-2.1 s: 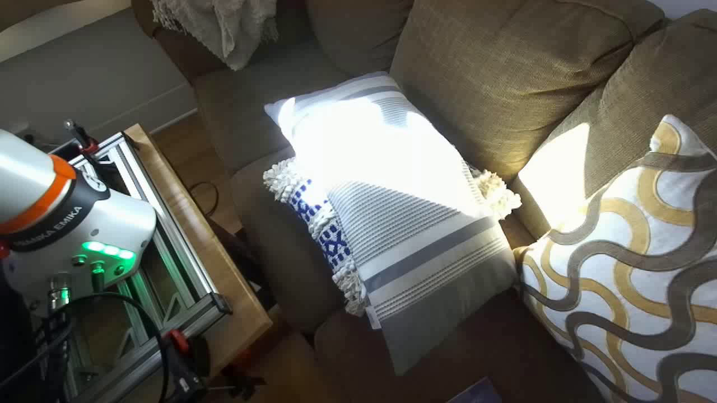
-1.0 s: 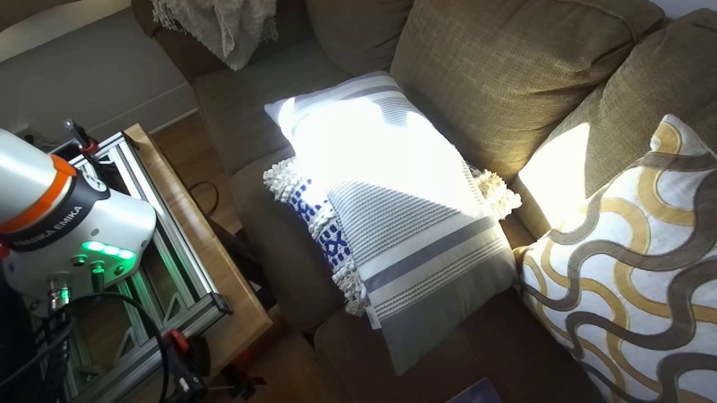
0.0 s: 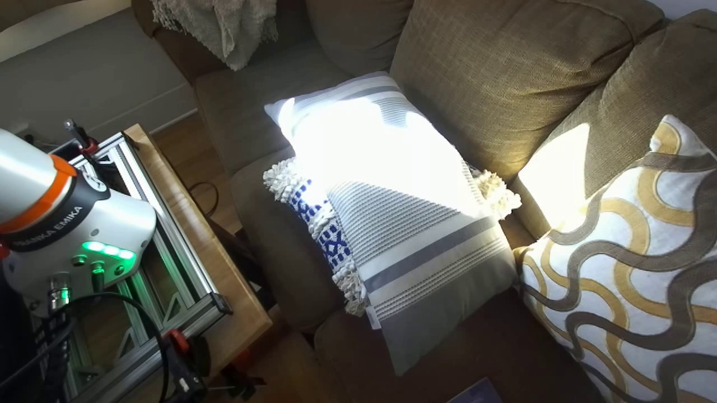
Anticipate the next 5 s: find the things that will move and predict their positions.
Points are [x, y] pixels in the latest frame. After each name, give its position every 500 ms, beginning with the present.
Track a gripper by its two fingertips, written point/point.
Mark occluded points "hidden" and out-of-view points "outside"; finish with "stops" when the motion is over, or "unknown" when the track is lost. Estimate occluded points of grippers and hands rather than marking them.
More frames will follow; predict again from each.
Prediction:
gripper: outside outside outside outside [343, 22]/[312, 8] [345, 69]/[322, 65] [347, 73]/[324, 70] [325, 72]/[304, 74] [334, 90]/[316, 95] [334, 100]/[326, 102] [335, 79]/[333, 80]

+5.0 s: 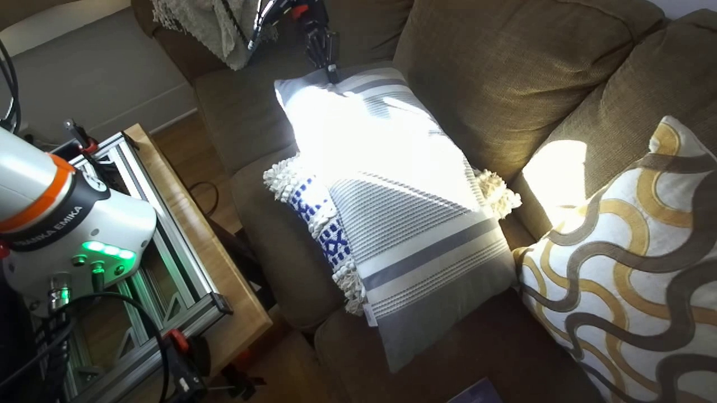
grey striped pillow: [391, 204] [376, 150] [352, 93] [331, 59] [316, 46] [299, 43] [298, 44] [292, 54] stops
gripper: [335, 79]/[333, 80] [326, 1]/[325, 3] outside outside outside outside outside outside outside outside outside

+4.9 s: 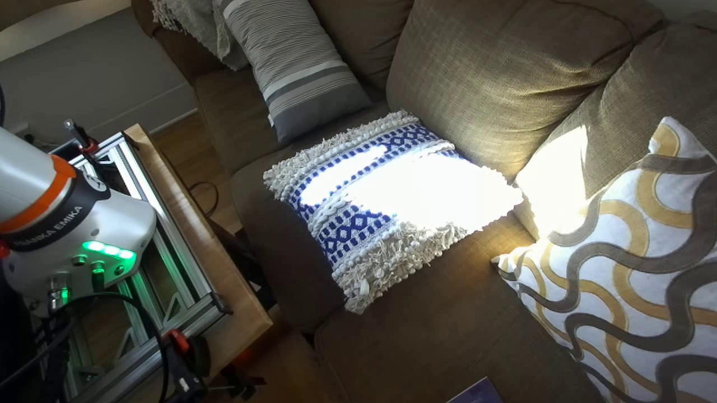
pillow with gold and brown waves: [655, 285] [655, 285] [655, 285] [655, 285] [655, 285] [655, 285] [655, 285] [655, 286] [655, 289] [657, 290] [647, 269]
gripper: outside outside [487, 8]/[458, 10] [538, 114]/[521, 91] [581, 145]/[585, 110] [636, 127]/[656, 89] [690, 143]/[703, 104] [663, 186]/[675, 150] [655, 193]/[664, 170] [669, 191]/[671, 186] [673, 156]/[672, 153]

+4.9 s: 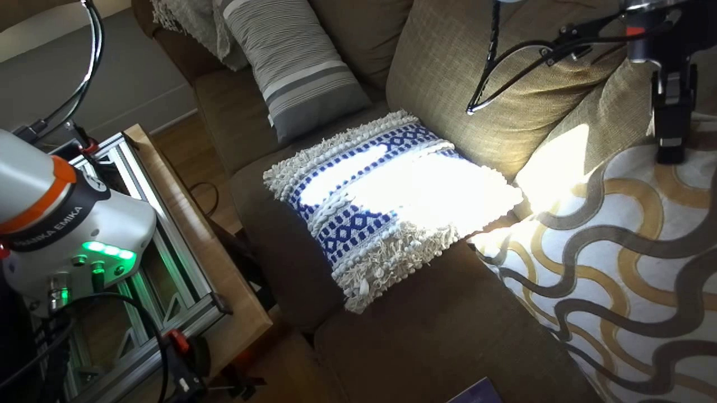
pillow with gold and brown waves: [649, 274] [634, 237] [628, 209] [617, 173] [596, 146] [569, 133] [541, 120] [522, 99] stops
gripper: [673, 165]/[673, 161] [660, 110]/[657, 108] [689, 68]/[680, 69] outside outside outside/[548, 2] [460, 7]/[454, 9] outside outside outside [557, 1]/outside

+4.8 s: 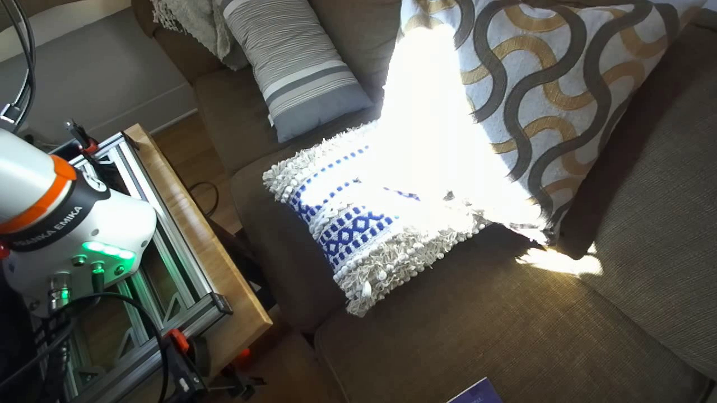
pillow with gold and brown waves: [520, 97] [522, 103] [525, 118] [533, 120] [532, 114] [529, 106] [525, 92] [521, 81] [513, 83] [505, 84] [483, 73]
gripper: outside [569, 25]/[540, 9] [560, 46]/[545, 39] [573, 38]/[568, 37] [580, 22]/[578, 21] [579, 0]/[577, 0] outside outside outside outside outside

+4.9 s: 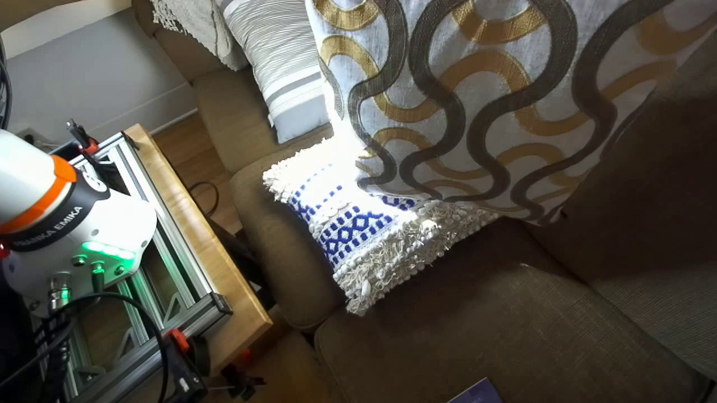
pillow with gold and brown waves: [485, 74] [469, 70] [452, 87] [434, 106] [416, 125] stops
gripper: outside outside outside [459, 9]/[457, 9] [412, 32]/[411, 32] [376, 44]/[374, 43] [392, 27]/[367, 23] outside [491, 31]/[450, 6] [503, 63]/[465, 35] [500, 113]/[468, 79]

